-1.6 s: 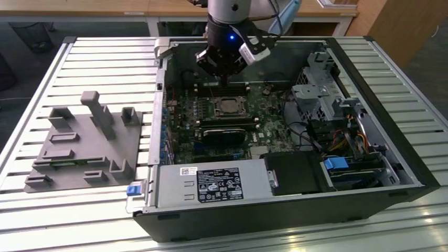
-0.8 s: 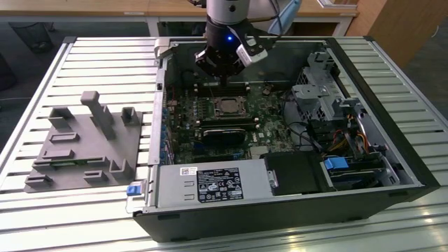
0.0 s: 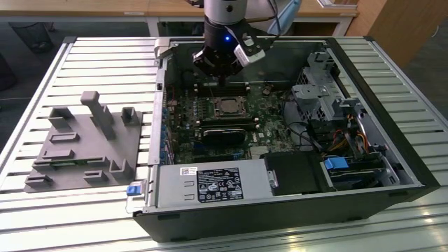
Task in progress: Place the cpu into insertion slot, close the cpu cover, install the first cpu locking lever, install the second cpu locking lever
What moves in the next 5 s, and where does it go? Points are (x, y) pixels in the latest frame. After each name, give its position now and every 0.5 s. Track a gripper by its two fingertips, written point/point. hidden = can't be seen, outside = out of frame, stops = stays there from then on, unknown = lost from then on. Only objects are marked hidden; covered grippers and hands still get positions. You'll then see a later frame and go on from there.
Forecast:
gripper: (224, 101)/(223, 101) (222, 101)/(222, 102) (220, 102)/(220, 102) (218, 102)/(217, 102) (214, 103)/(214, 103) (212, 104)/(211, 104) (207, 105)/(207, 105) stops

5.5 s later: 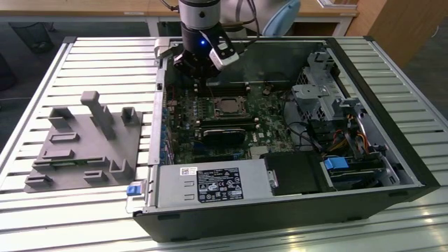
metal CPU locking lever: (211, 90) (211, 90) (211, 90) (212, 89) (214, 89) (216, 88) (221, 90) stops
gripper: (205, 103)/(205, 103) (205, 101)/(205, 101) (205, 98)/(205, 99) (209, 98)/(209, 98) (213, 98)/(213, 98) (215, 97)/(215, 97) stops

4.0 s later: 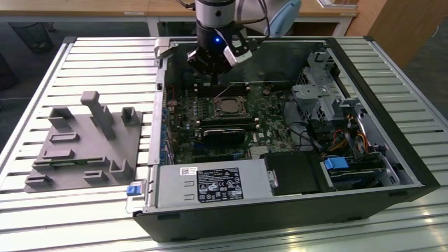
gripper: (216, 97)/(216, 97) (217, 98)/(216, 98) (217, 98)/(217, 98) (218, 98)/(218, 98) (219, 98)/(219, 98) (219, 99)/(219, 99) (221, 99)/(221, 99) (223, 100)/(223, 100) stops

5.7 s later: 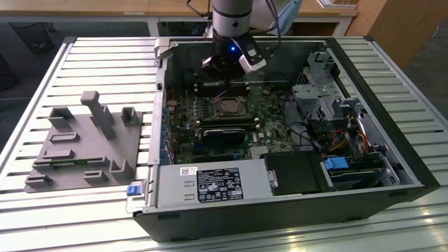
gripper: (229, 101)/(229, 101) (231, 101)/(231, 101) (232, 102)/(232, 102) (233, 103)/(233, 103) (234, 103)/(234, 103) (235, 103)/(234, 103) stops

